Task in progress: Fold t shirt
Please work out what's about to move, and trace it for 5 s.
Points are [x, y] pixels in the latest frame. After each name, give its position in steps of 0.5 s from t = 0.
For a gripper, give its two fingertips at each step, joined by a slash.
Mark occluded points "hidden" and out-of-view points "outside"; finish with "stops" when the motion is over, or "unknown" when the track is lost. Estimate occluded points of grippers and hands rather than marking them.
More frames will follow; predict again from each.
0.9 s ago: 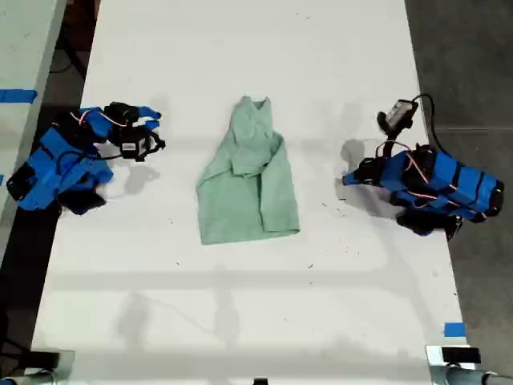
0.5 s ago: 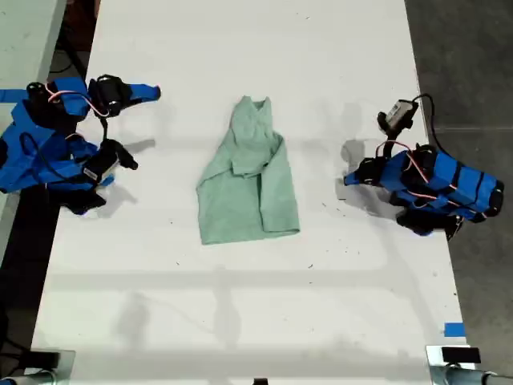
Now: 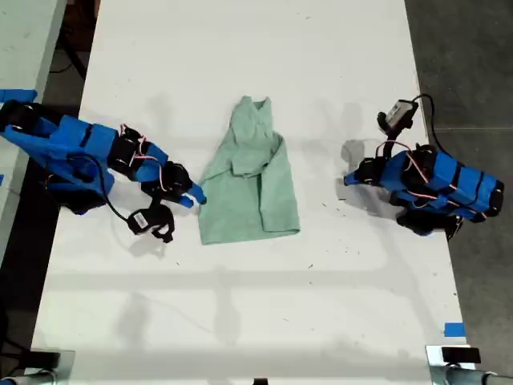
green t-shirt: [249, 183] [249, 183] [252, 180] [256, 177] stops
robot's left gripper: [200, 205]/[206, 203] [207, 219]/[214, 217] [209, 210]/[209, 210] [241, 191]/[241, 191] [269, 199]/[275, 200] [253, 153]/[257, 152] [194, 118]/[194, 118] [170, 113]/[170, 113] stops

